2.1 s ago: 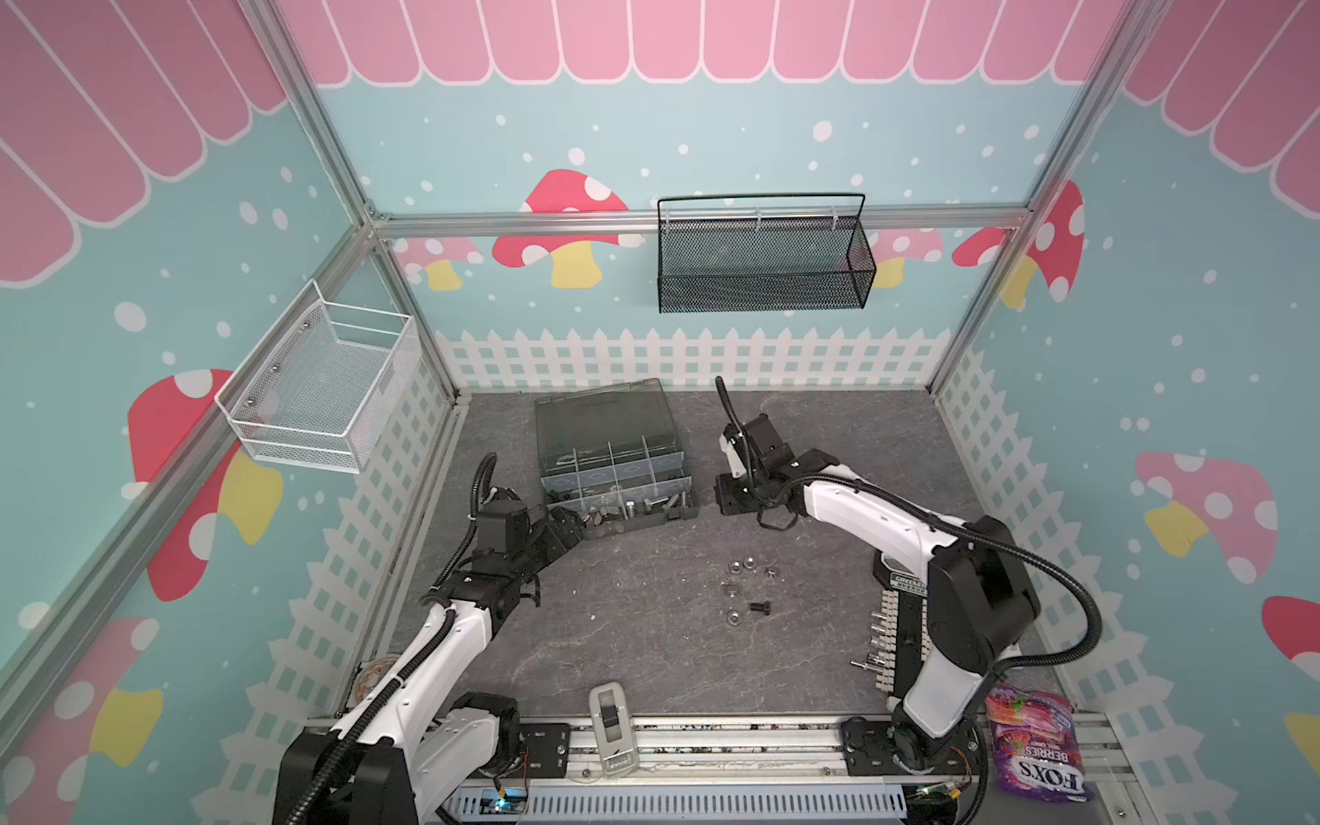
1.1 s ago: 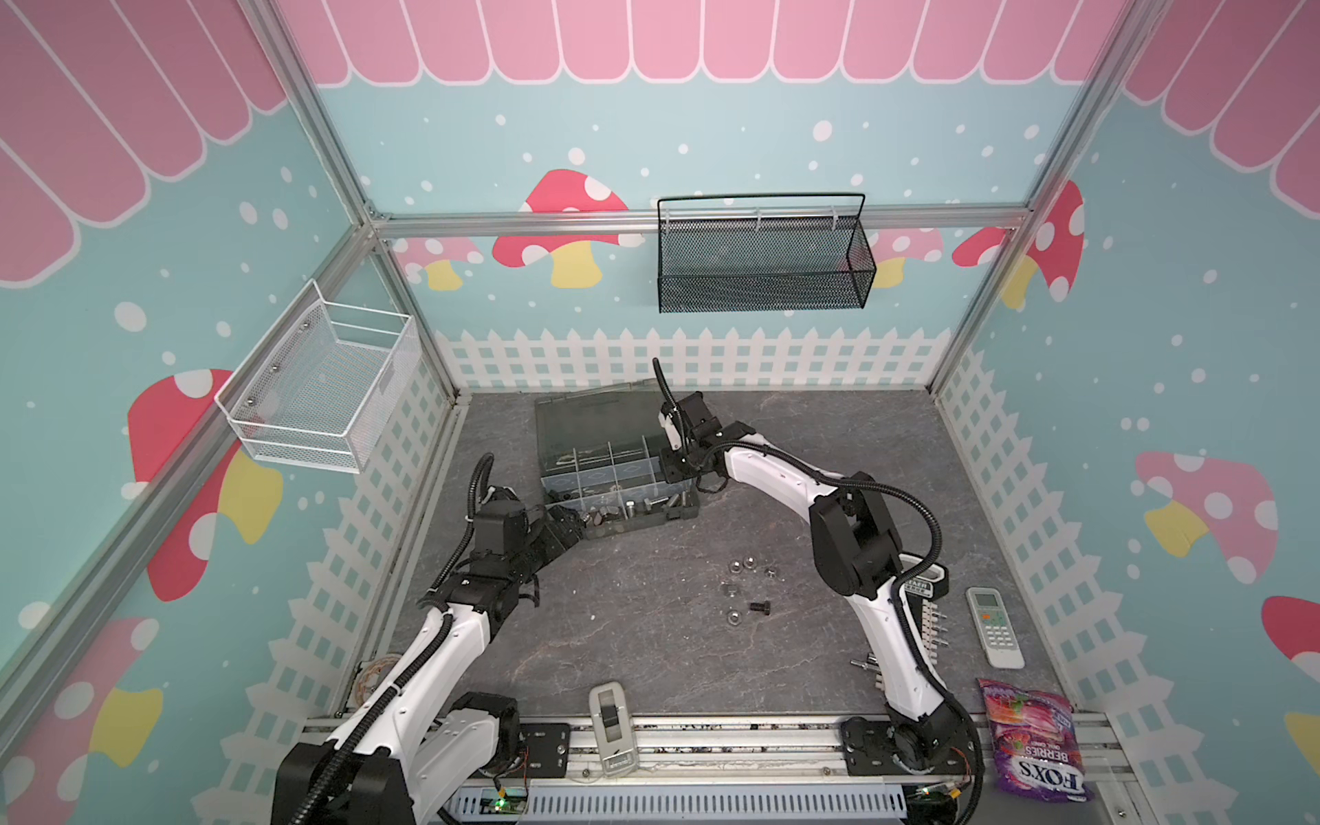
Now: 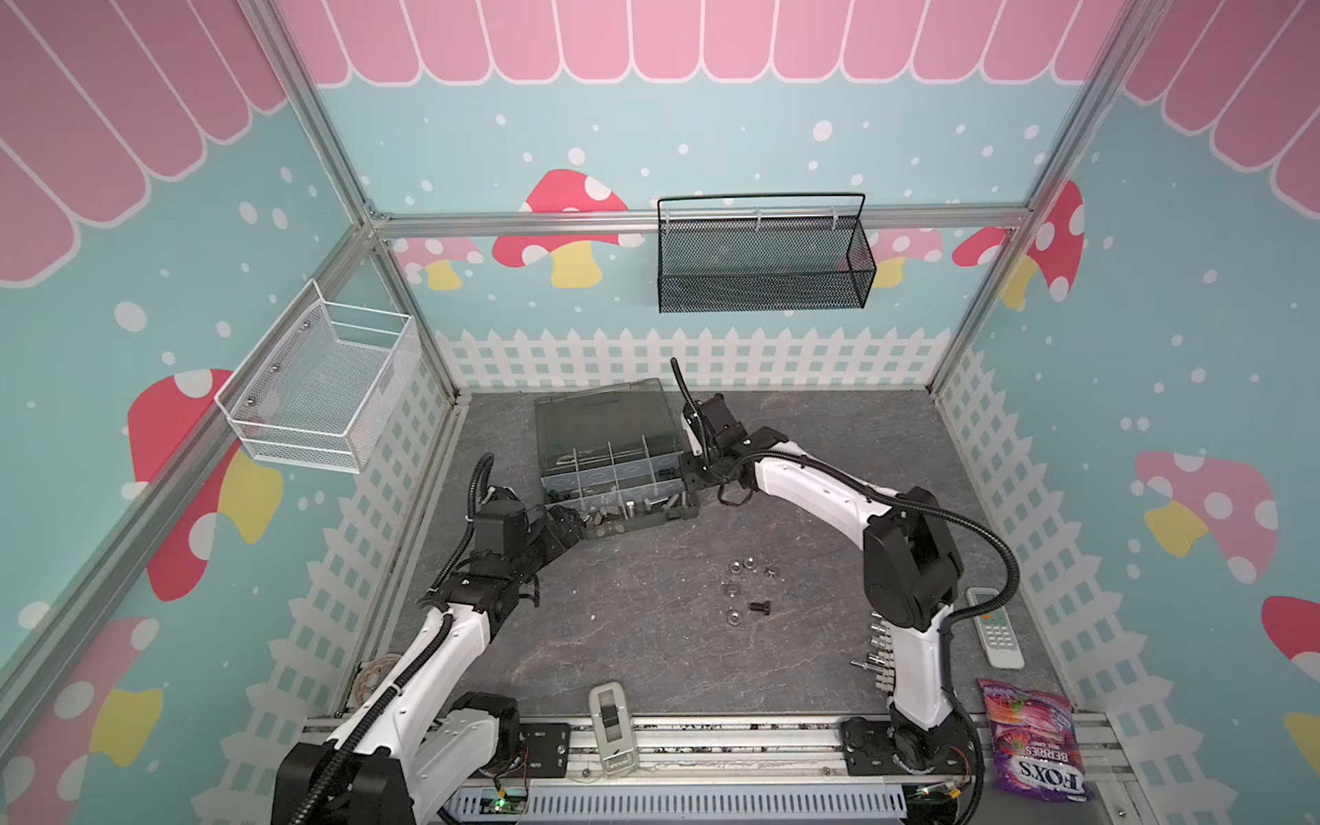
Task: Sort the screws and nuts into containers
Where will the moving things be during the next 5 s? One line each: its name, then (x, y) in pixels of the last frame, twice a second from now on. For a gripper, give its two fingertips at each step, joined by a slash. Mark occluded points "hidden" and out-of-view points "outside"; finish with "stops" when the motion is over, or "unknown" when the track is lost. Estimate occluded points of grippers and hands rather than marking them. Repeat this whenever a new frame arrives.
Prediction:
right gripper: (693, 483)/(687, 470) (753, 557)/(749, 542) (771, 608)/(767, 594) (766, 621)/(757, 606) (760, 619)/(753, 605) (754, 614)/(749, 603) (752, 613)/(748, 604) (747, 604)/(742, 596) (721, 553)/(717, 545) (681, 487)/(677, 479) (669, 477)/(665, 468)

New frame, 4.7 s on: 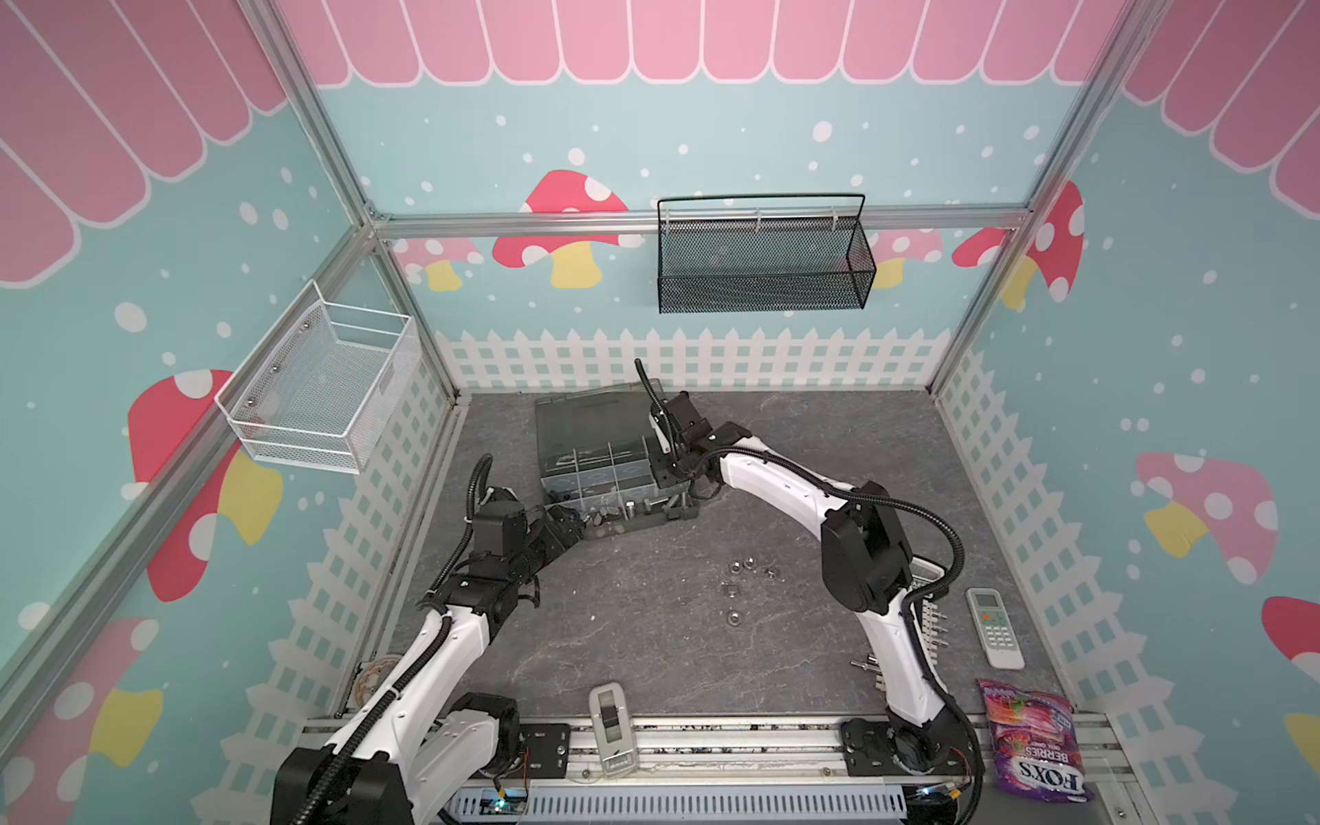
left gripper: (565, 511)/(584, 532) (564, 511)/(583, 532) (563, 511)/(582, 532) (578, 511)/(593, 534) (648, 518)/(651, 549) (704, 549)/(693, 579) (738, 590)/(718, 617) (738, 593)/(721, 613) (737, 591)/(724, 606) (735, 590)/(726, 600) (715, 564)/(708, 572)
right gripper: (668, 478)/(664, 470) (670, 476)/(665, 466) (672, 473)/(666, 462) (701, 476)/(695, 462) (747, 495)/(747, 469) (782, 503)/(789, 471) (811, 505)/(825, 472) stops

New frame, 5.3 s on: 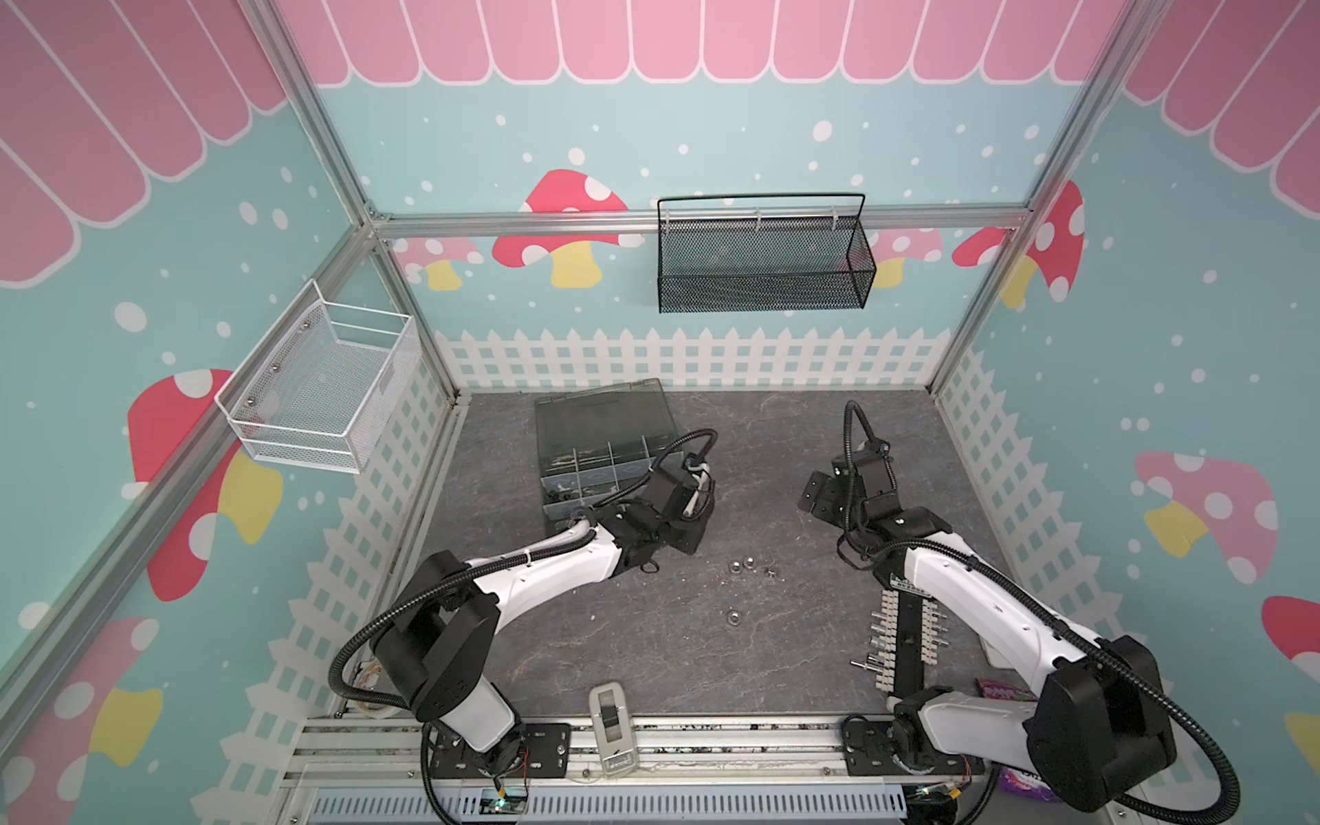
left gripper: (693, 534)/(687, 542) (646, 476)/(639, 483) (641, 466)/(635, 472) (640, 468)/(633, 475) (635, 468)/(626, 477) (629, 468)/(619, 478) (615, 487)/(606, 499) (615, 507)/(613, 522) stops
right gripper: (802, 507)/(815, 474) (792, 524)/(804, 491) (780, 542)/(790, 509) (757, 565)/(761, 533) (738, 577)/(737, 547) (726, 588)/(722, 559) (726, 588)/(722, 563) (720, 580)/(718, 559) (719, 576)/(717, 560) (718, 572)/(716, 561) (705, 557)/(701, 549)

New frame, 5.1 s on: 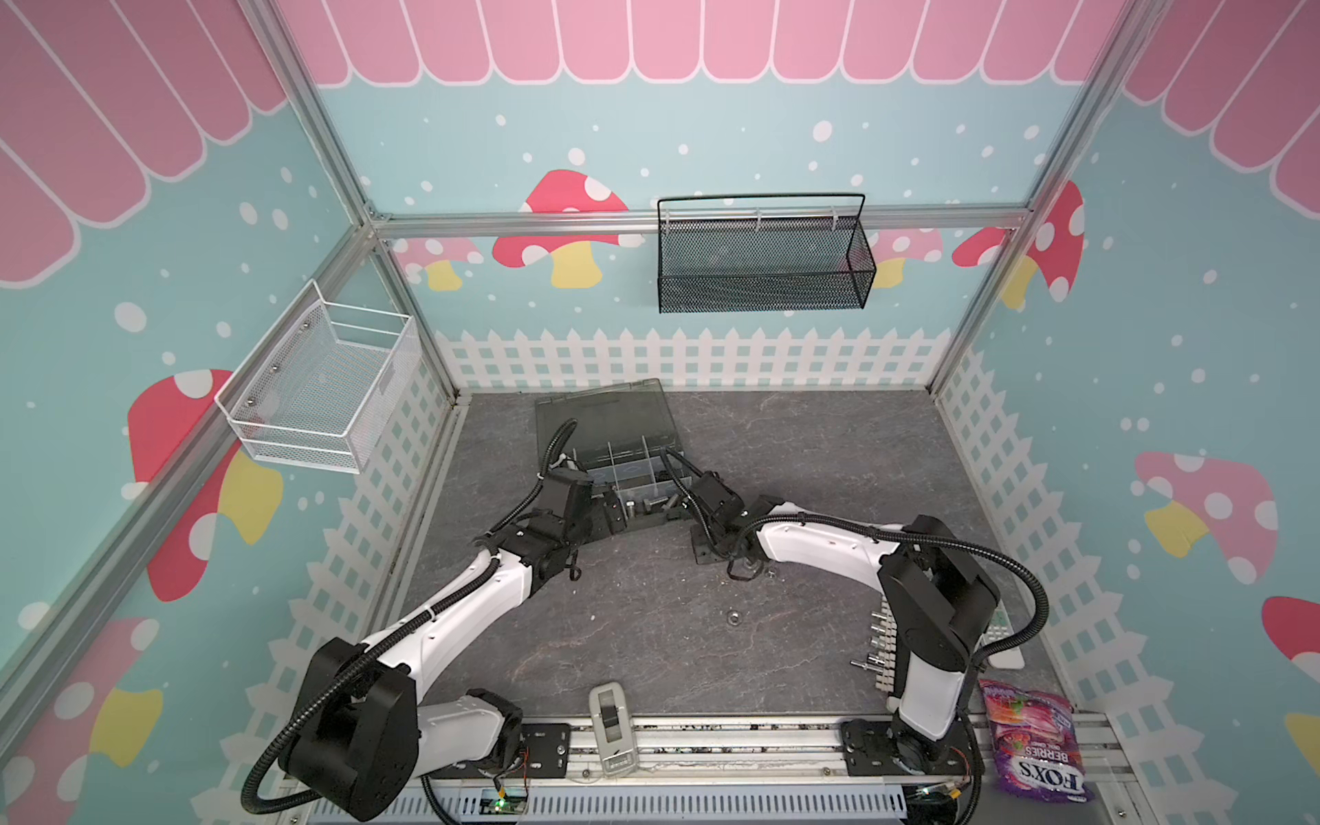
right gripper: (703, 555)/(699, 547) (654, 499)/(650, 491) (637, 488)/(633, 478) (642, 493)/(637, 481) (660, 511)/(654, 496) (717, 579)/(708, 558) (724, 617)/(716, 595) (729, 621)/(720, 602) (732, 624)/(724, 609) (732, 621)/(726, 613) (725, 614)/(719, 606)

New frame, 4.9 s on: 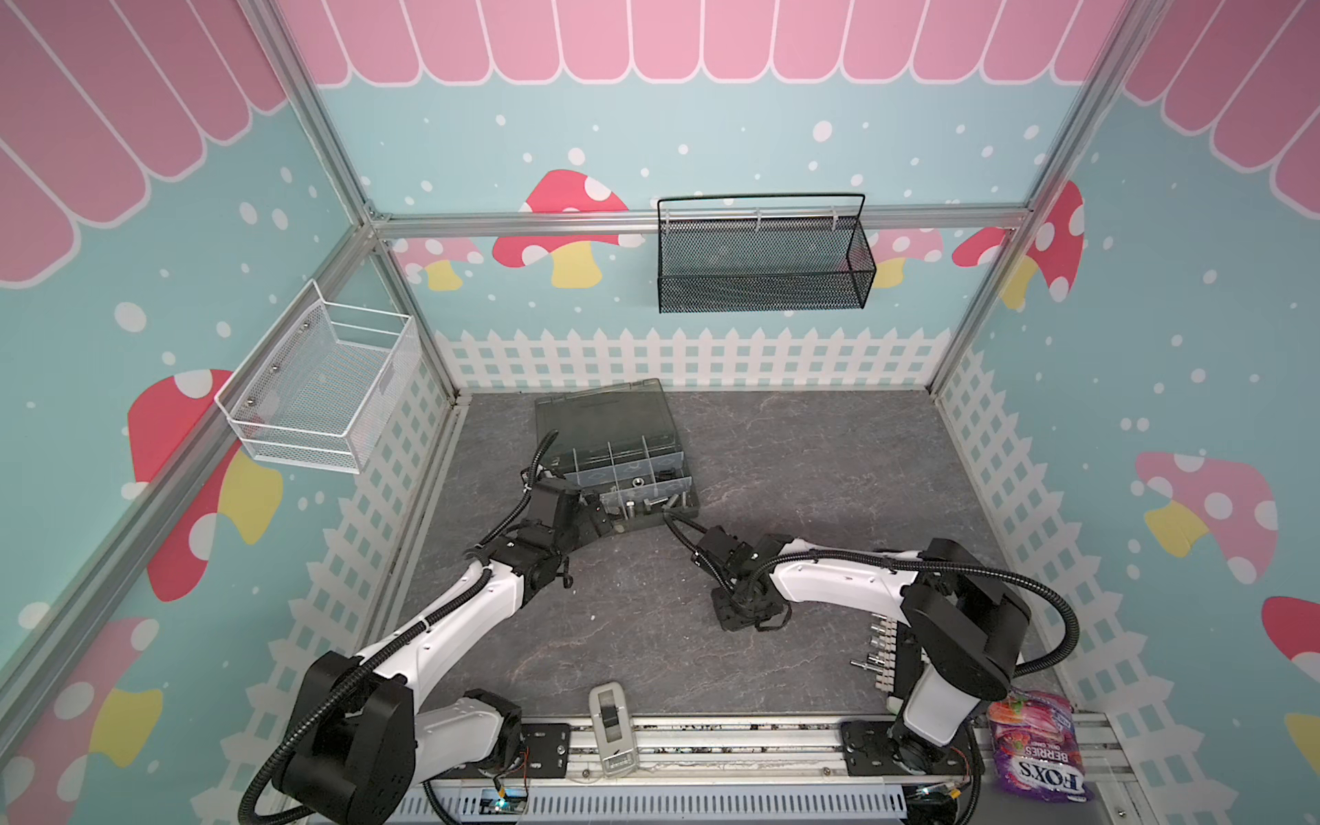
right gripper: (730, 621)/(724, 613) (691, 569)/(684, 561) (662, 520)/(655, 512) (644, 490)/(638, 481) (641, 487)/(635, 478) (662, 502)/(654, 489) (707, 536)/(700, 521) (743, 565)/(737, 548) stops

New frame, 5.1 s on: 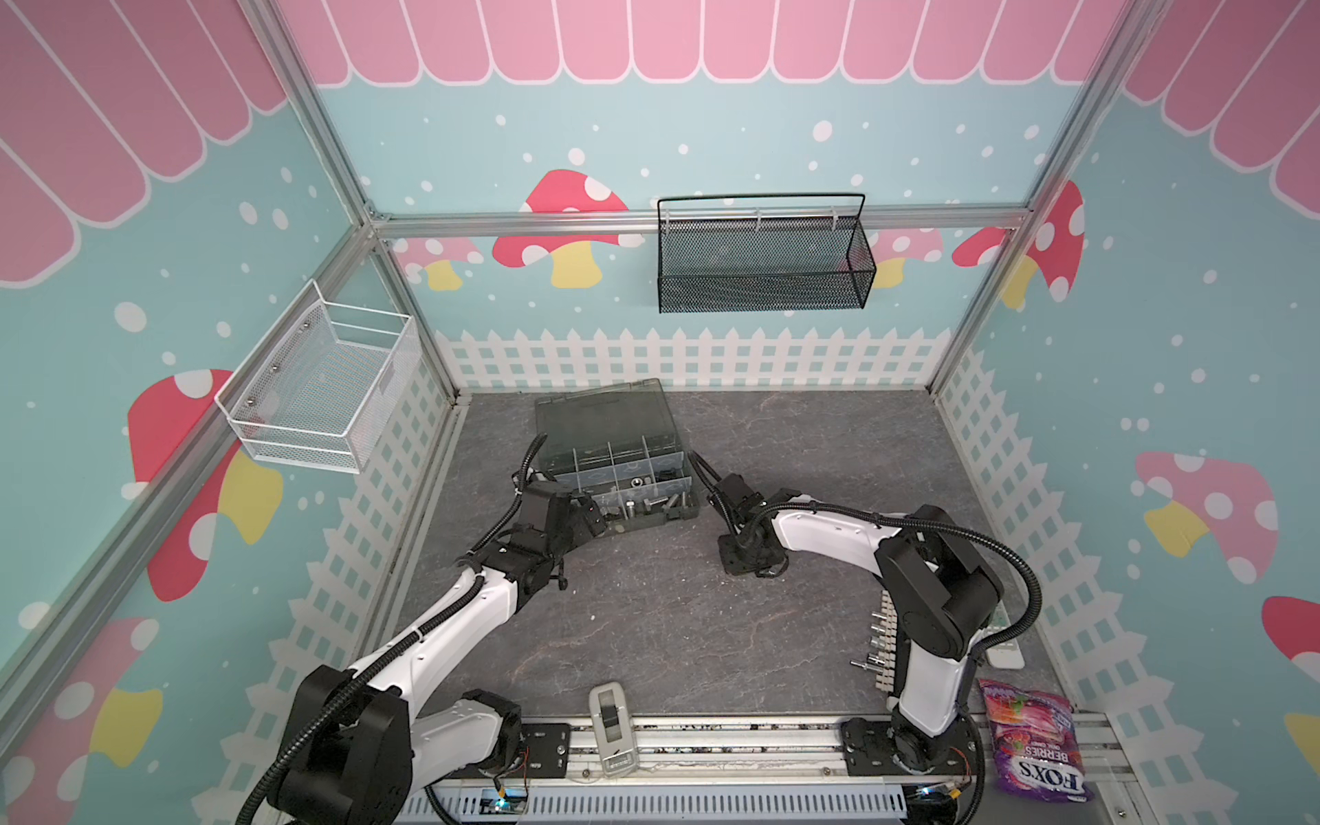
right gripper: (734, 565)/(730, 557) (718, 557)/(714, 549) (682, 516)/(678, 507) (650, 485)/(646, 476) (643, 483)/(638, 473) (655, 485)/(649, 474) (675, 490)/(669, 478) (713, 526)/(707, 511) (746, 566)/(739, 550) (763, 584)/(755, 567) (767, 584)/(759, 567)

